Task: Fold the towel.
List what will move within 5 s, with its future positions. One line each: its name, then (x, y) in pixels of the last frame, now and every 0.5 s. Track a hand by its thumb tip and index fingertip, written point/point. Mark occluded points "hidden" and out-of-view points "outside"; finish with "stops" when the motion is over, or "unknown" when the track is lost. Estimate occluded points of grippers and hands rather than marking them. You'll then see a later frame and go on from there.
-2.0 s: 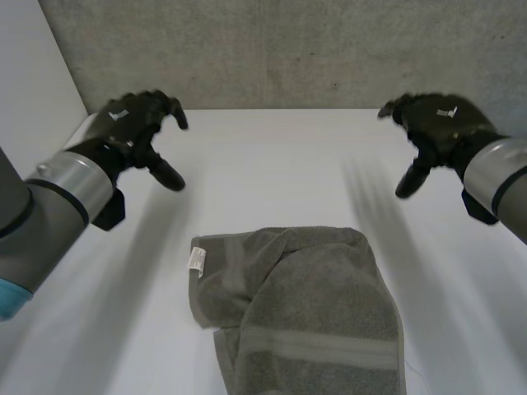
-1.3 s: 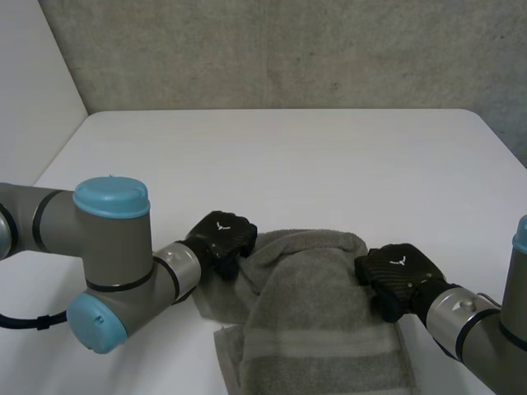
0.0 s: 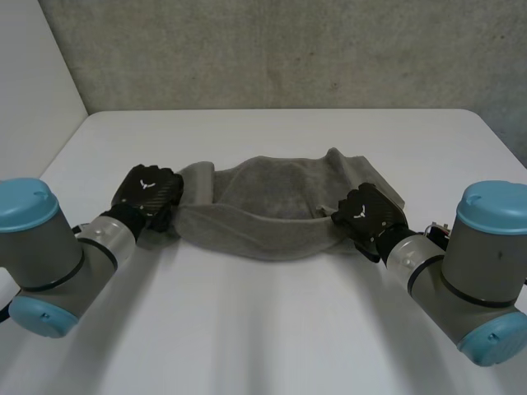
left robot hand: (163, 228)/(175, 209) (156, 211)/(170, 160) (172, 239)/(187, 206) (164, 253)/(180, 232) (164, 239)/(179, 219) (176, 225)/(187, 199) (172, 237)/(183, 211) (168, 249)/(179, 222) (161, 230)/(170, 216) (152, 221)/(161, 204) (130, 227)/(139, 208)
right robot hand: (349, 236)/(334, 219) (364, 247)/(352, 230) (364, 253)/(352, 238) (366, 246)/(353, 225) (382, 244)/(359, 200) (401, 256)/(368, 184) (400, 257)/(366, 186) (399, 259)/(364, 188) (399, 260)/(365, 189) (379, 286)/(353, 217) (364, 253)/(340, 221)

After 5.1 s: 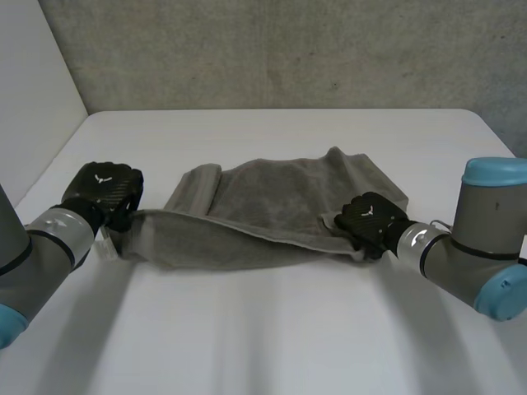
gray towel: (267, 216) (268, 224) (275, 230) (275, 230) (275, 230) (275, 230) (276, 230) (292, 212) (330, 166) (341, 184) (320, 201)
left robot hand: (126, 228)/(134, 209) (117, 223)/(125, 206) (120, 241)/(128, 223) (120, 243)/(128, 225) (120, 243)/(128, 224) (120, 243)/(128, 224) (120, 243)/(128, 224) (103, 202)/(111, 184) (58, 99)/(69, 83) (127, 126)/(133, 88) (178, 187)/(186, 139)
right robot hand: (361, 247)/(338, 222) (403, 280)/(359, 226) (395, 253)/(338, 199) (346, 237)/(325, 225) (344, 236)/(327, 225) (341, 240)/(322, 229) (351, 237)/(335, 227) (402, 188)/(388, 175) (503, 71)/(490, 46) (456, 102)/(438, 76) (421, 160)/(404, 135)

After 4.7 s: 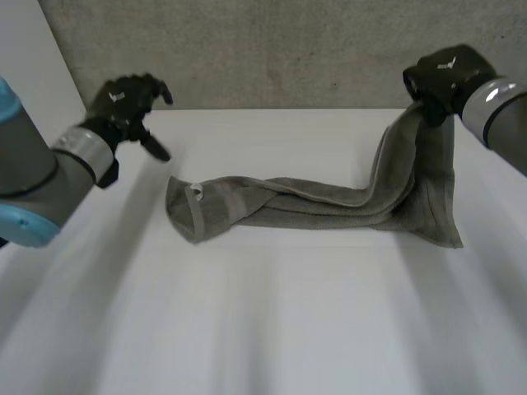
gray towel: (329, 194) (315, 206) (315, 206) (317, 207) (312, 211) (308, 216) (303, 221) (312, 169) (307, 141) (279, 96) (266, 138)
left robot hand: (166, 158)/(170, 103) (186, 206)/(197, 164) (194, 202)/(201, 178) (209, 202)/(217, 182) (211, 220)/(218, 196) (212, 238)/(220, 210) (214, 256)/(221, 224) (159, 141)/(168, 117) (117, 70)/(126, 51) (100, 33)/(110, 20) (95, 98)/(104, 85)
right robot hand: (431, 121)/(414, 97) (413, 185)/(398, 160) (411, 190)/(394, 166) (408, 194)/(391, 171) (408, 199)/(391, 175) (408, 203)/(390, 179) (408, 207)/(390, 183) (472, 113)/(454, 76) (491, 51)/(473, 10) (461, 18)/(446, 3) (455, 96)/(436, 82)

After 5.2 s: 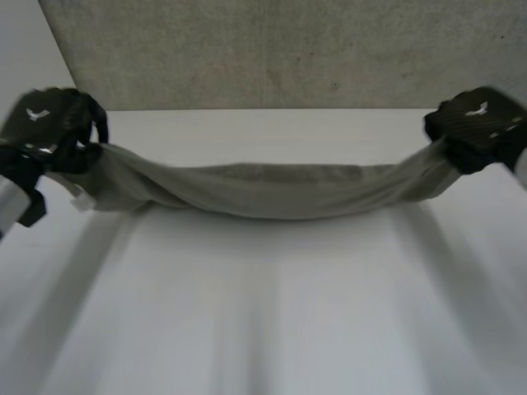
gray towel: (265, 187) (280, 204) (287, 216) (280, 224) (280, 224) (280, 224) (283, 225) (292, 225) (327, 230) (329, 233) (307, 234)
left robot hand: (95, 156)/(104, 142) (118, 170)/(127, 156) (155, 189)/(162, 175) (157, 194)/(167, 148) (149, 169)/(157, 110) (132, 187)/(133, 125) (129, 190)/(128, 128) (126, 189)/(122, 128) (125, 188)/(120, 126) (130, 189)/(126, 127) (144, 195)/(144, 133)
right robot hand: (455, 160)/(433, 137) (484, 169)/(460, 141) (420, 179)/(405, 155) (405, 196)/(385, 148) (437, 170)/(417, 104) (431, 231)/(409, 180) (433, 251)/(414, 210) (464, 232)/(445, 197) (489, 201)/(472, 166) (446, 182)/(429, 139) (395, 205)/(374, 148)

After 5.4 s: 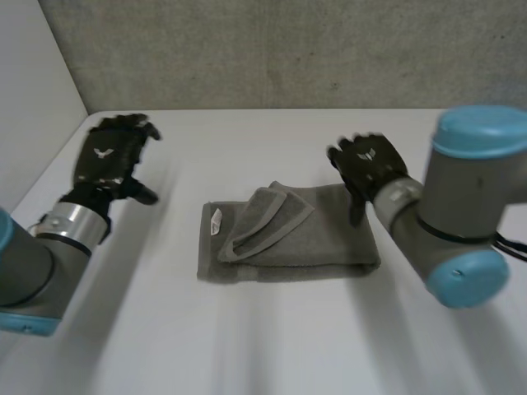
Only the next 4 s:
gray towel: (290, 235) (288, 235) (287, 235) (285, 235) (296, 239) (339, 255) (319, 257) (315, 258) (316, 262)
left robot hand: (155, 200)/(158, 138) (184, 218)/(187, 160) (214, 237)/(216, 182) (210, 247)/(214, 193) (213, 249)/(223, 192) (206, 236)/(215, 178) (209, 236)/(218, 177) (271, 233)/(280, 171) (293, 279)/(296, 222)
right robot hand: (355, 223)/(331, 156) (361, 253)/(335, 184) (367, 283)/(339, 213) (368, 283)/(340, 219) (381, 268)/(359, 232) (410, 269)/(390, 240) (305, 289)/(283, 247) (357, 248)/(335, 181) (350, 274)/(324, 209)

